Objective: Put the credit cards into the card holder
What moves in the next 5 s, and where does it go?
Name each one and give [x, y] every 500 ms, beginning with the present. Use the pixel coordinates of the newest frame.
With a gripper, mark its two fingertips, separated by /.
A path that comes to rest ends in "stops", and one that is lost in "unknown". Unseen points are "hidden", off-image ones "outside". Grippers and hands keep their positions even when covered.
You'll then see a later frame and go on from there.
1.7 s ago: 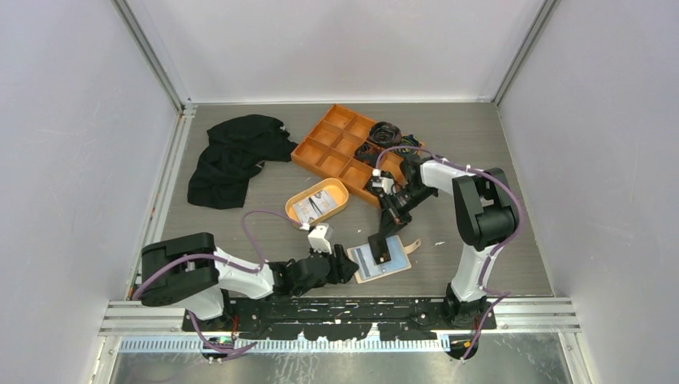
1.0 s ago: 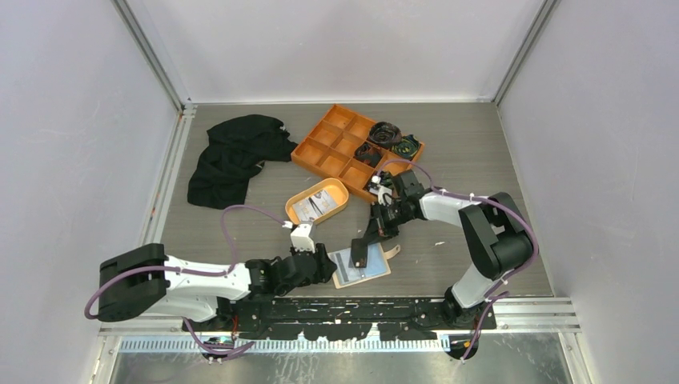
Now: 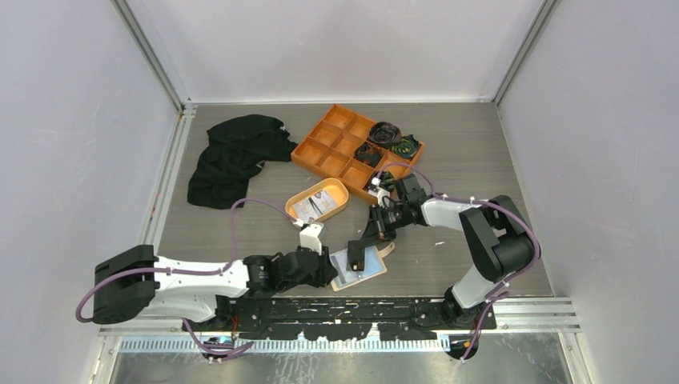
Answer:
black credit card: [355, 256] [359, 261] [361, 262] [362, 262] [363, 262] [365, 260] [366, 259] [366, 256] [365, 252] [367, 245] [370, 238]
robot's left gripper: [332, 270]/[337, 271] [335, 276]/[339, 276] [335, 275]/[339, 275] [336, 274]/[339, 275] [339, 274]/[341, 274] [339, 272]/[341, 272] [340, 272]/[342, 272] [337, 270]/[341, 271] [335, 275]/[339, 277] [348, 286]/[350, 289] [357, 283]/[358, 285]
robot's right gripper: [359, 246]/[359, 246] [360, 251]/[360, 251] [360, 253]/[361, 253] [362, 253]/[363, 253] [364, 252]/[364, 252] [366, 249]/[367, 249] [368, 249]/[369, 249] [365, 242]/[365, 242] [366, 243]/[366, 243] [371, 235]/[371, 235] [371, 226]/[371, 226]

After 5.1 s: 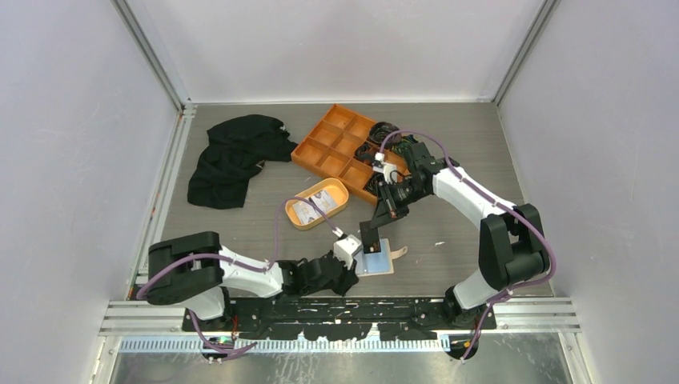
open tan card holder with blue pockets: [366, 258] [367, 250] [366, 246] [364, 245] [364, 245] [366, 245] [367, 245] [369, 245] [373, 243] stops
robot's left gripper: [356, 276]/[358, 277] [355, 269]/[357, 270] [327, 253]/[343, 261] [319, 253]/[335, 257] [326, 249]/[341, 251] [330, 248]/[343, 249] [337, 247]/[344, 247] [339, 246]/[345, 247] [346, 245]/[352, 246] [345, 249]/[353, 251] [386, 253]/[387, 254]
robot's right gripper: [371, 226]/[372, 226] [386, 225]/[386, 225] [383, 222]/[383, 223] [383, 221]/[383, 222] [380, 224]/[380, 224] [381, 225]/[381, 225] [376, 229]/[376, 229] [376, 237]/[376, 237] [371, 232]/[371, 232] stops

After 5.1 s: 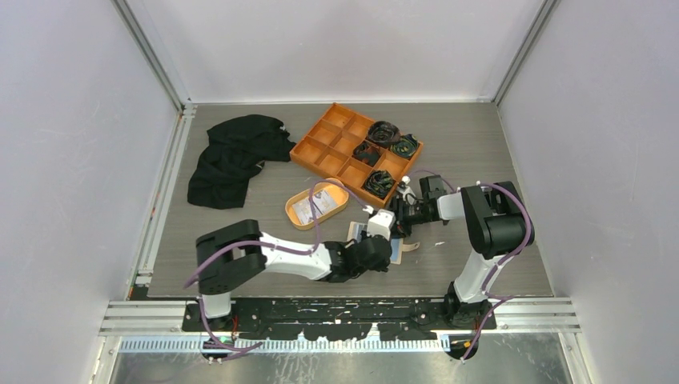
robot's left gripper: [388, 253]/[389, 253] [382, 244]/[385, 245] [374, 239]/[380, 241] [380, 227]/[392, 234] [367, 186]/[386, 187] [359, 180]/[382, 182] [302, 178]/[326, 180] [277, 196]/[290, 194] [281, 210]/[293, 206] [277, 208]/[289, 204] [284, 213]/[297, 206]
robot's right gripper: [372, 232]/[375, 235] [372, 232]/[376, 235] [372, 230]/[378, 235] [384, 216]/[391, 219] [403, 195]/[415, 188] [406, 188]/[419, 181] [402, 172]/[422, 160] [335, 185]/[345, 174] [326, 197]/[335, 192] [327, 207]/[333, 200] [331, 209]/[336, 201]

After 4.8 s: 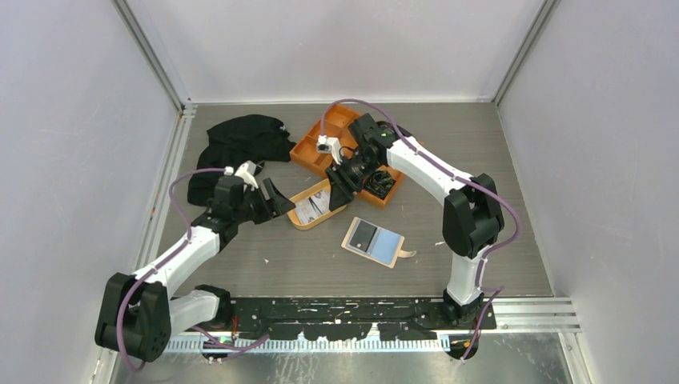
robot's right gripper: [330, 209]/[334, 201] [325, 202]/[333, 194] [308, 199]/[321, 194] [305, 203]/[315, 200] [303, 207]/[313, 205] [303, 211]/[313, 208] [302, 207]/[308, 208] [298, 205]/[302, 206] [299, 205]/[304, 206] stops

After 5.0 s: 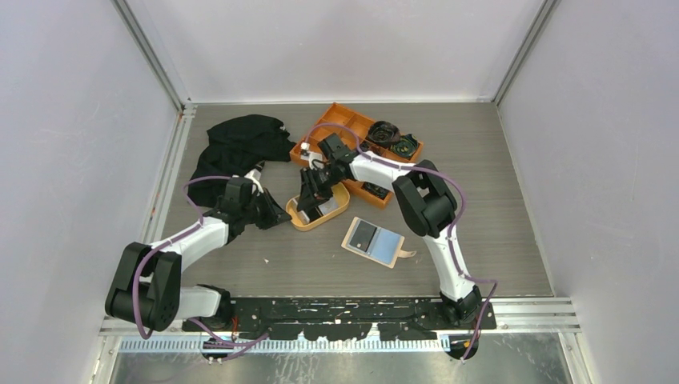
orange credit card with black stripe: hidden hidden hidden hidden hidden hidden hidden [316, 204] [317, 201] [325, 200] [344, 213]
robot's left gripper: [290, 218]/[291, 218] [290, 218]/[291, 217] [291, 218]/[292, 218] [292, 217]/[293, 217] [292, 216]/[293, 216] [287, 210]/[289, 209] [284, 212]/[286, 211] [284, 212]/[286, 211] [283, 213]/[286, 212] [285, 219]/[296, 212] [320, 222]/[326, 233]
robot's right gripper: [299, 210]/[303, 210] [301, 215]/[307, 215] [300, 214]/[305, 215] [302, 215]/[306, 215] [302, 218]/[307, 218] [300, 220]/[304, 220] [304, 214]/[308, 214] [311, 208]/[314, 209] [316, 204]/[316, 204] [322, 194]/[323, 194] [344, 211]/[344, 211]

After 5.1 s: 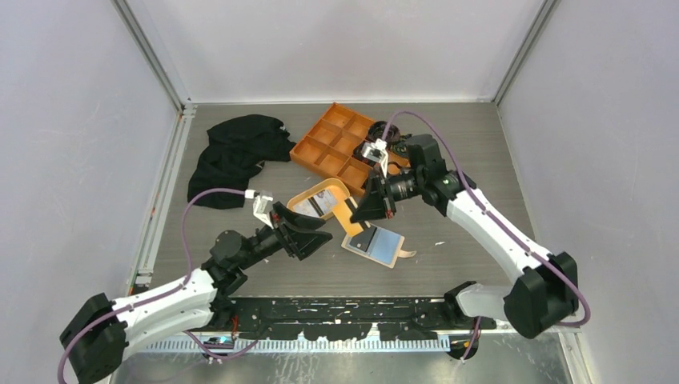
open tan card holder with blue pockets: [373, 243] [373, 243] [373, 243] [373, 243] [373, 243] [373, 246] [370, 257] stops
black credit card: [363, 236] [363, 236] [363, 236] [363, 236] [363, 236] [362, 240] [359, 257] stops
orange credit card with black stripe: [349, 217] [348, 221] [347, 228] [340, 237] [330, 250] [324, 252] [332, 263] [349, 256] [358, 249] [360, 249] [360, 254]
robot's left gripper: [324, 220]/[331, 232] [340, 219]/[343, 227] [343, 226]/[343, 227] [332, 233]/[332, 234] [323, 247]/[324, 247] [317, 249]/[318, 249] [324, 256]/[325, 257] [345, 248]/[346, 248] [352, 245]/[352, 244] [354, 247]/[355, 247] [353, 250]/[354, 250]
robot's right gripper: [350, 219]/[350, 219] [348, 222]/[348, 222] [350, 230]/[350, 230] [378, 227]/[383, 201] [380, 223]/[380, 222] [367, 224]/[367, 224] [366, 223]/[367, 220] [401, 267]/[392, 253] [398, 276]/[390, 268] [402, 277]/[394, 270] [404, 278]/[396, 271]

